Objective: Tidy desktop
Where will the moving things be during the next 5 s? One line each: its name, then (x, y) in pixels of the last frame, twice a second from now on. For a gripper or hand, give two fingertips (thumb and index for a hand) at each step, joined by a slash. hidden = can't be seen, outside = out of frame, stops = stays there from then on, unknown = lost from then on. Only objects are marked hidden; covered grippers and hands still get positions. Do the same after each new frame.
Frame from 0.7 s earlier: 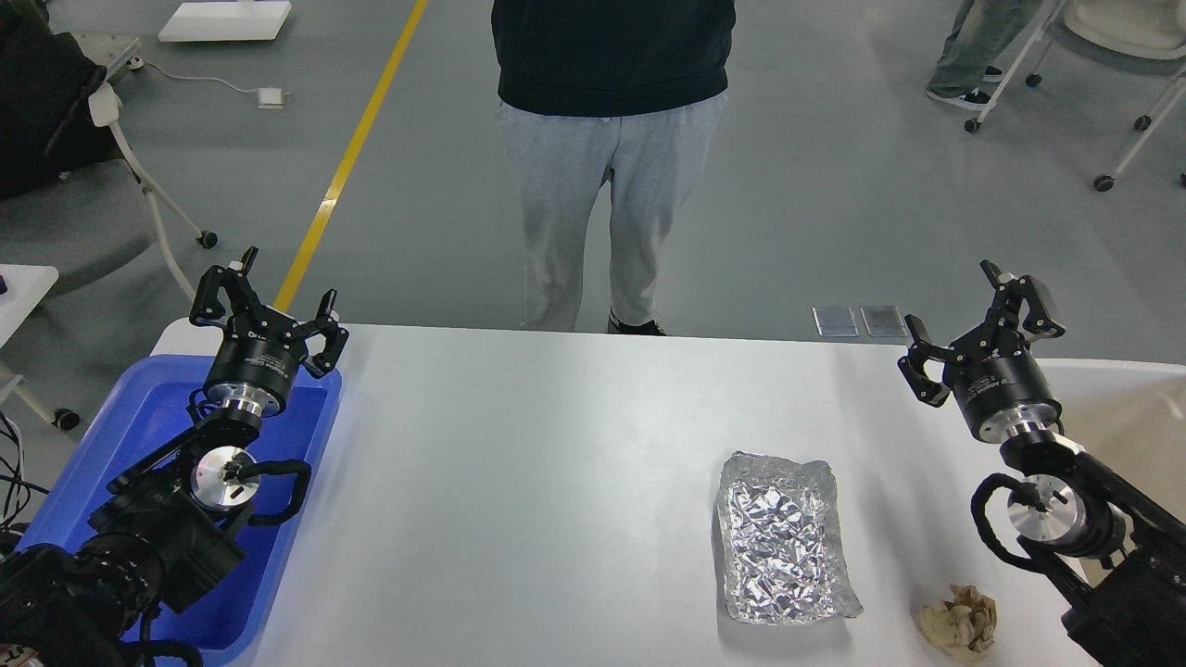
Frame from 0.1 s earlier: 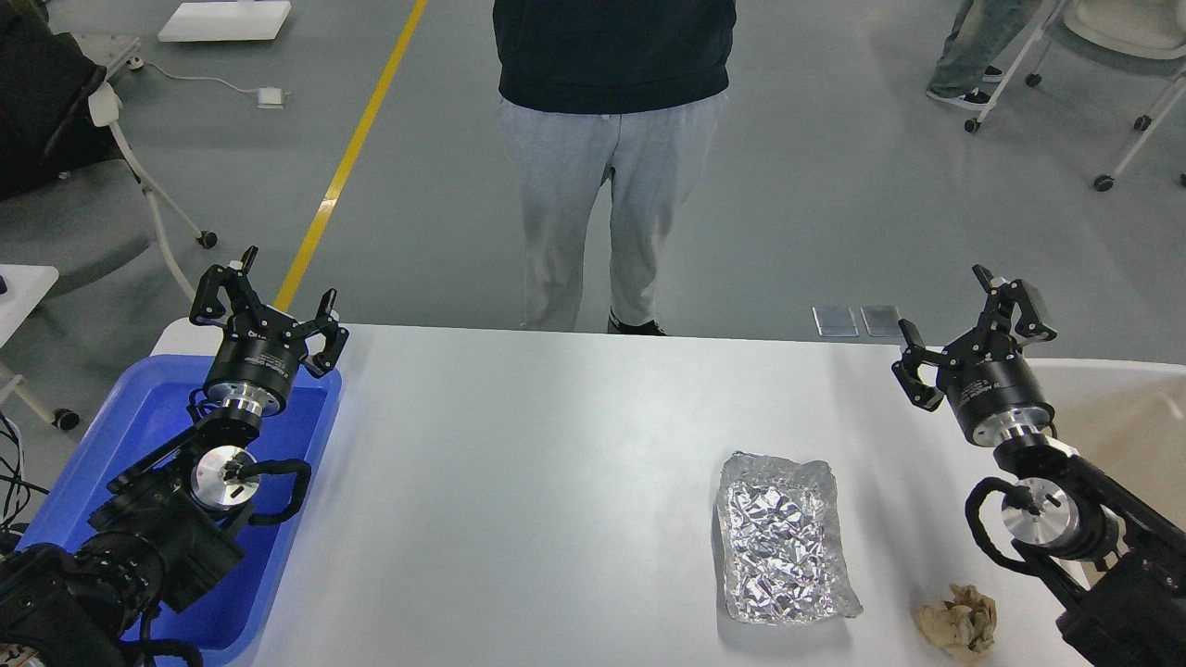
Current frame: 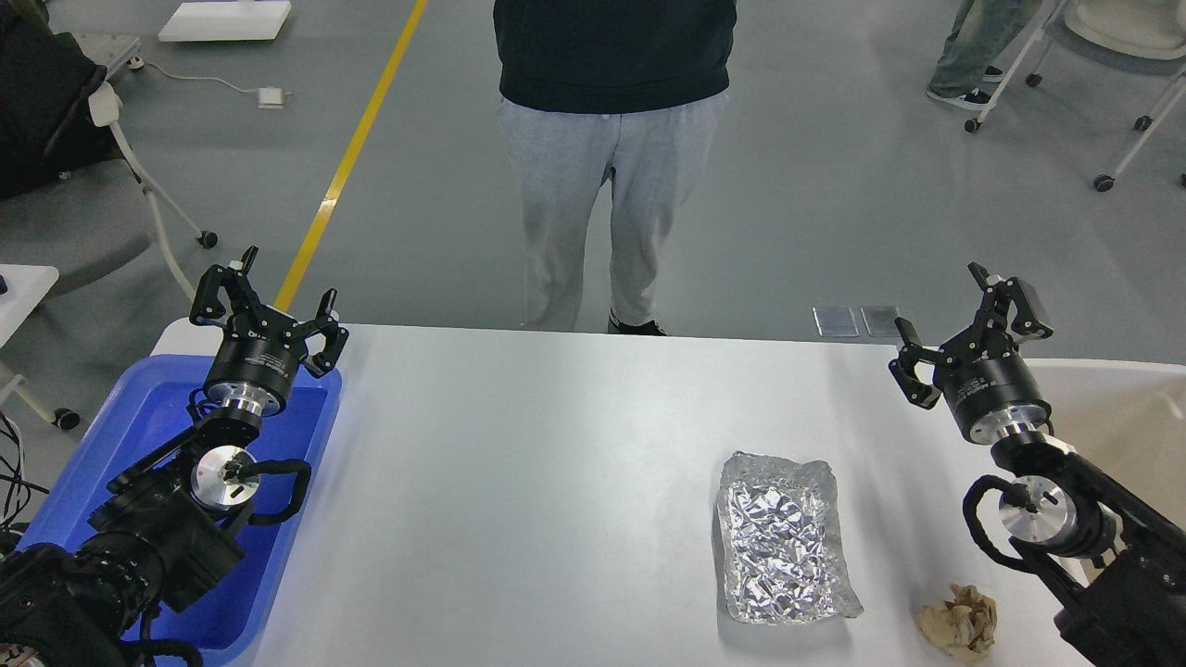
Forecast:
crumpled aluminum foil tray: (784, 539) (784, 539) (784, 539) (784, 539) (784, 539) (784, 539) (784, 539) (784, 539) (790, 542) (816, 514) (870, 429)
robot's right gripper: (988, 267)/(919, 315) (997, 266)/(925, 313) (1028, 266)/(952, 310) (990, 263)/(926, 315) (878, 254)/(869, 319) (790, 402)/(837, 421) (788, 496)/(842, 489) (812, 515)/(835, 510) (823, 522)/(823, 522) (829, 494)/(829, 494) (893, 390)/(893, 390)

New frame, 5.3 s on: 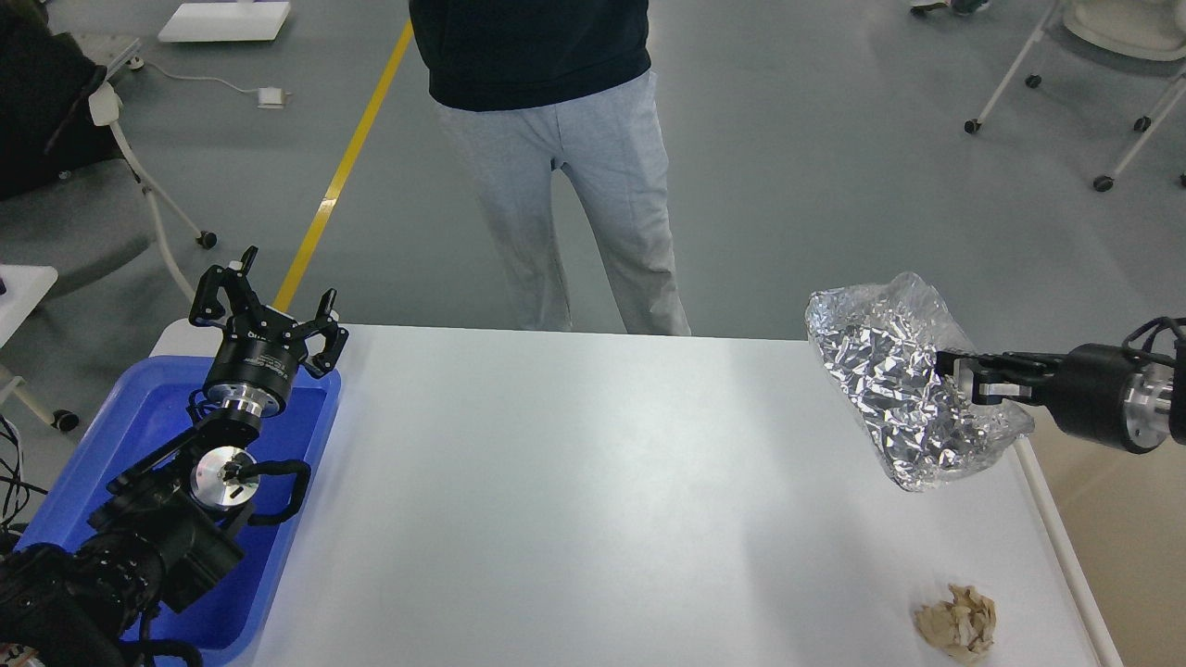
crumpled aluminum foil tray: (912, 380) (976, 350) (1136, 361) (1165, 455) (1175, 509) (1173, 510) (1103, 529) hidden hidden hidden hidden
human hand on the right: outside outside outside outside (1095, 261)/(1099, 278) (1057, 220)/(1061, 235) (999, 171)/(1001, 186) (945, 155)/(948, 171) (898, 144)/(902, 161) (898, 137)/(901, 154) (932, 78)/(916, 111)
robot's right gripper: (928, 346)/(928, 346) (986, 322)/(986, 322) (1155, 357)/(1155, 357) outside outside outside outside outside outside outside outside

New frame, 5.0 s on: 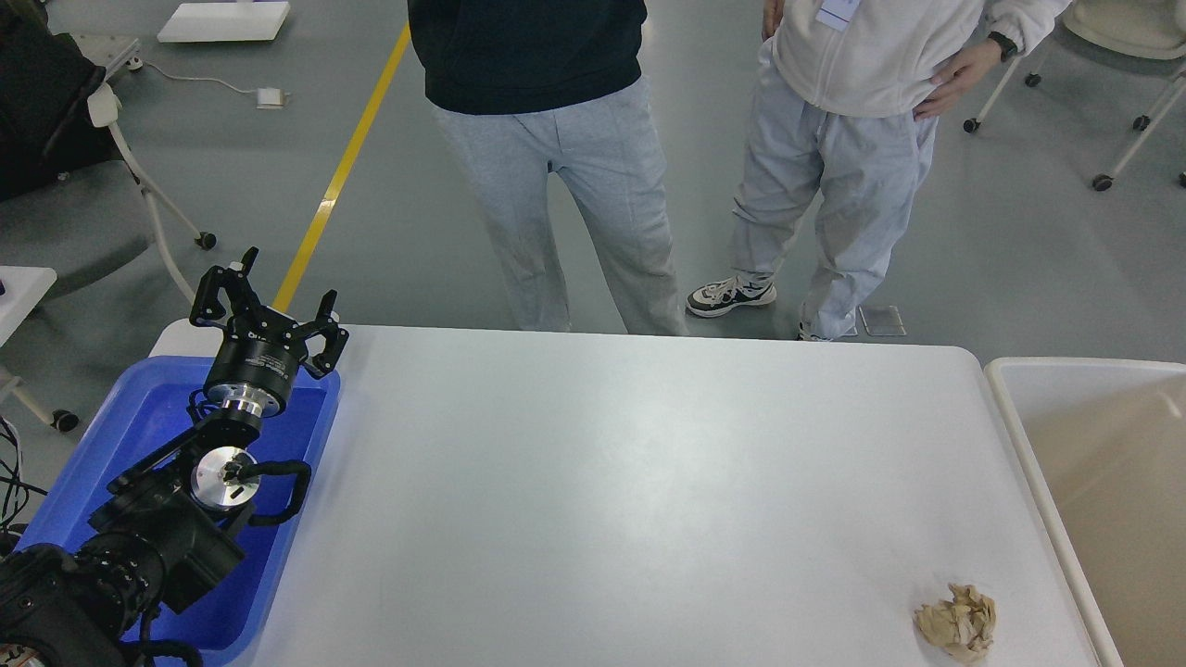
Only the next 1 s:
human hand on the left: (776, 22)/(765, 39) (769, 31)/(753, 34) (713, 6)/(699, 6)
human hand on the right: (932, 78)/(915, 111) (958, 112)/(973, 131) (1090, 152)/(1101, 178)
robot's right gripper: outside outside/(1138, 260) (1125, 109)/(1035, 176)

